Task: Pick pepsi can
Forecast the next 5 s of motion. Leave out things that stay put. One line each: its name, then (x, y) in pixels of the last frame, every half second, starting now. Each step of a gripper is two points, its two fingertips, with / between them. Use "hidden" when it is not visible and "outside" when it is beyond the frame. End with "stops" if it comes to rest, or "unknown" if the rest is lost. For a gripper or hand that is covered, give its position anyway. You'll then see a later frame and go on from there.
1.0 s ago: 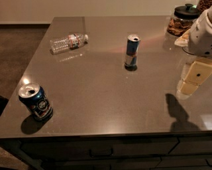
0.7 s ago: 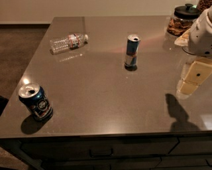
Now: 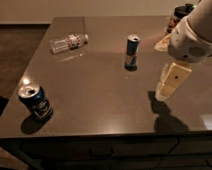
robot gripper: (155, 47)/(159, 99) (144, 52)/(148, 100) (138, 53)/(141, 103) (134, 53)/(137, 106) (131, 52)/(133, 105) (115, 52)/(117, 105) (95, 53)/(95, 109) (77, 56)/(72, 112) (61, 58)/(51, 114) (46, 64)/(35, 118) (38, 68)/(27, 120)

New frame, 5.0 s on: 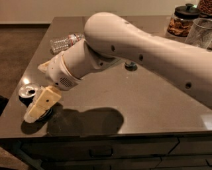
blue pepsi can: (36, 102) (36, 102) (35, 99) (44, 89) (57, 79) (71, 70) (79, 63) (84, 59) (86, 59) (86, 64) (82, 71)
robot gripper: (38, 68)/(27, 120) (32, 75)/(22, 117) (26, 82)/(20, 109) (37, 72)/(30, 97) (49, 63)/(45, 87) (62, 55)/(60, 78) (70, 49)/(71, 72) (74, 45)/(77, 69) (75, 46)/(80, 71) (73, 51)/(79, 76) (73, 50)/(86, 84)

